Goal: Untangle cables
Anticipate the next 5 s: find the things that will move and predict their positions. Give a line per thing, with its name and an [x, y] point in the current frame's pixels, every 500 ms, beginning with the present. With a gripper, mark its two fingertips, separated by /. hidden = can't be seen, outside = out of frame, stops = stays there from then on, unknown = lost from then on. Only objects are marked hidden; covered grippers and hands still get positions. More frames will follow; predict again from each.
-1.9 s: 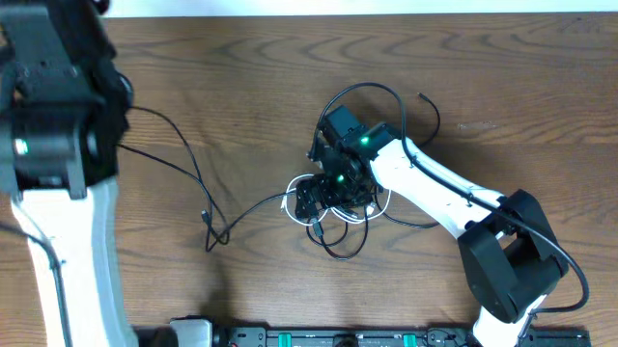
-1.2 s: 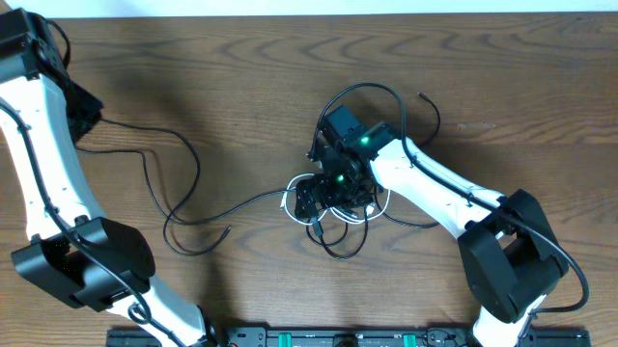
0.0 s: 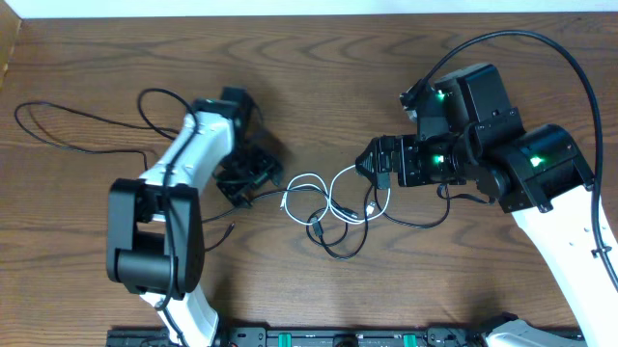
long black cable: [164, 183] [164, 183] [164, 181] [164, 169] [193, 143] [179, 132] [137, 154] [104, 172] [104, 175] [105, 178] [112, 171]
white cable: [335, 198] [335, 198] [334, 199] [321, 194] [326, 187] stops
left gripper: [276, 179]/[245, 206] [276, 184]/[254, 206] [269, 193]/[264, 199] [259, 147]/[255, 152] [270, 111]/[270, 118] [205, 92]/[206, 98] [161, 140]/[153, 159] [128, 179]/[112, 207] [139, 188]/[130, 200] [138, 186]/[132, 196] [130, 167]/[127, 174]

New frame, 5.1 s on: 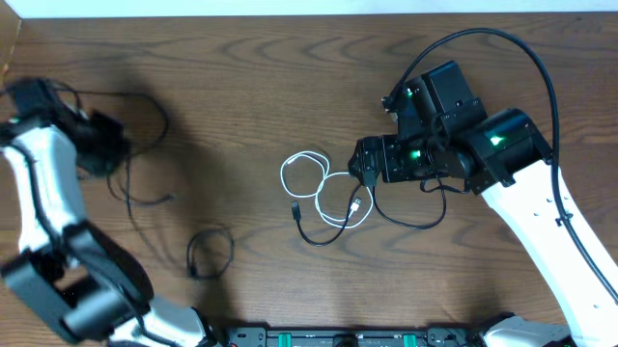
long black cable: [118, 162] [118, 99] [140, 97] [138, 96] [138, 96] [138, 96] [126, 96] [100, 88] [93, 87] [101, 91] [108, 96]
left gripper: [123, 149]/[121, 156] [21, 76]/[23, 82] [100, 85]/[93, 120] [223, 81]/[225, 106] [250, 99]/[250, 125] [254, 111]/[254, 123] [233, 106]/[233, 113] [143, 77]/[144, 85] [130, 74]/[123, 85] [178, 91]/[160, 107] [227, 109]/[196, 130]
right gripper: [351, 168]/[370, 182] [351, 167]/[370, 181] [351, 167]/[370, 181] [349, 167]/[367, 180] [348, 168]/[365, 180] [348, 168]/[365, 180] [348, 168]/[365, 180] [348, 167]/[365, 180] [344, 170]/[361, 183] [338, 176]/[355, 189] [332, 181]/[348, 195]

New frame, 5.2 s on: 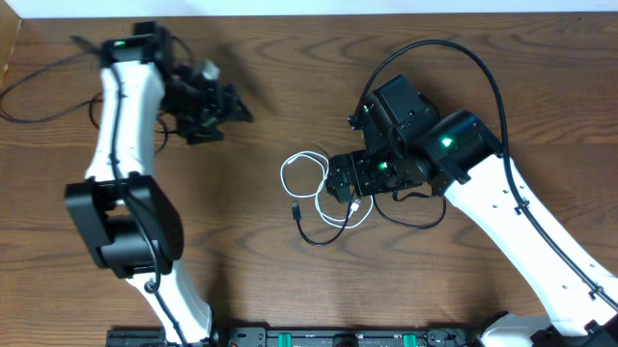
left gripper: [246, 116]/[210, 139] [276, 135]/[236, 150] [306, 154]/[262, 162] [327, 169]/[280, 170] [315, 165]/[268, 166] [301, 155]/[270, 155] stops
right gripper: [329, 183]/[346, 198] [343, 184]/[360, 201] [357, 185]/[375, 204] [377, 183]/[401, 205] [420, 175]/[477, 195] [418, 190]/[471, 209] [413, 208]/[453, 229] [413, 218]/[444, 236] [419, 212]/[435, 223] [427, 166]/[439, 174] [458, 88]/[469, 96]

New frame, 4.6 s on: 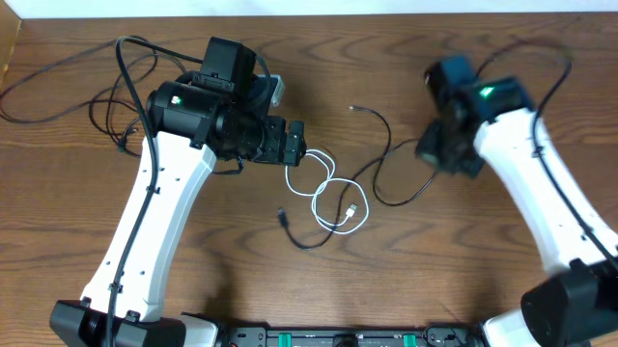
short black cable: [371, 178] [377, 184] [377, 184] [377, 184] [377, 184] [377, 184] [370, 188] [362, 194] [369, 190] [374, 187] [374, 187]
right gripper: [429, 157]/[439, 165] [465, 71]/[477, 79] [428, 136]/[485, 156] [407, 189]/[454, 205] [408, 206]/[448, 223] [416, 212]/[441, 223] [423, 212]/[438, 219] [430, 210]/[437, 214] [443, 166]/[453, 173] [444, 145]/[468, 157] [412, 194]/[466, 213]

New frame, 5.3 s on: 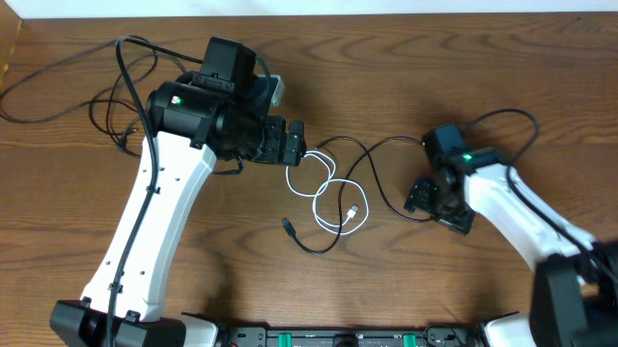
short black cable: [374, 187] [373, 187] [370, 186] [368, 185] [372, 173] stops
left gripper: [299, 157]/[270, 156] [299, 157]/[270, 156] [299, 157]/[270, 156] [299, 157]/[270, 156] [299, 157]/[270, 156] [299, 157]/[270, 156] [312, 147]/[288, 139] [379, 196]/[350, 164] [408, 219]/[382, 178] [415, 230]/[399, 186] [415, 228]/[402, 188]
right gripper: [408, 207]/[458, 229] [410, 210]/[448, 226] [420, 206]/[443, 216] [429, 202]/[438, 207] [452, 143]/[459, 147] [449, 147]/[467, 159] [496, 149]/[562, 195] [500, 158]/[569, 203] [505, 162]/[575, 206] stops

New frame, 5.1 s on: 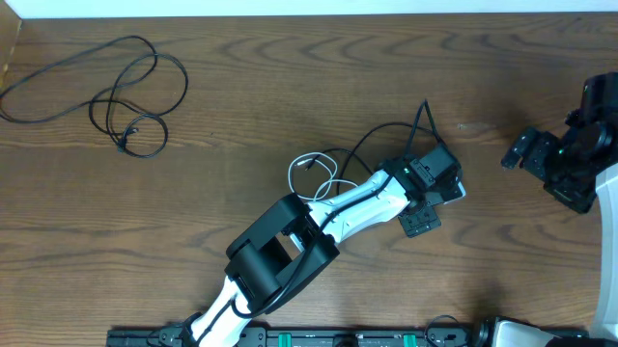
short black cable: [371, 178] [370, 179] [367, 181] [367, 181] [367, 181] [367, 181] [367, 181] [367, 180] [369, 176] [386, 147] [407, 111]
white cable: [327, 193] [328, 193] [328, 193] [328, 193] [328, 193] [328, 193] [328, 193] [328, 193] [328, 193] [339, 183] [355, 169]
left gripper: [414, 227]/[402, 188] [412, 219]/[403, 192] [413, 207]/[410, 200] [421, 191]/[416, 180] [380, 157]/[357, 147] [337, 138]/[295, 147] [327, 143]/[286, 149] stops
right gripper: [506, 163]/[576, 206] [506, 163]/[576, 206] [506, 163]/[576, 206] [505, 164]/[576, 206] [487, 157]/[551, 185] [453, 140]/[506, 151] [435, 143]/[476, 147] [429, 145]/[450, 145] [438, 137]/[445, 137] [451, 102]/[458, 103] [465, 67]/[471, 70]

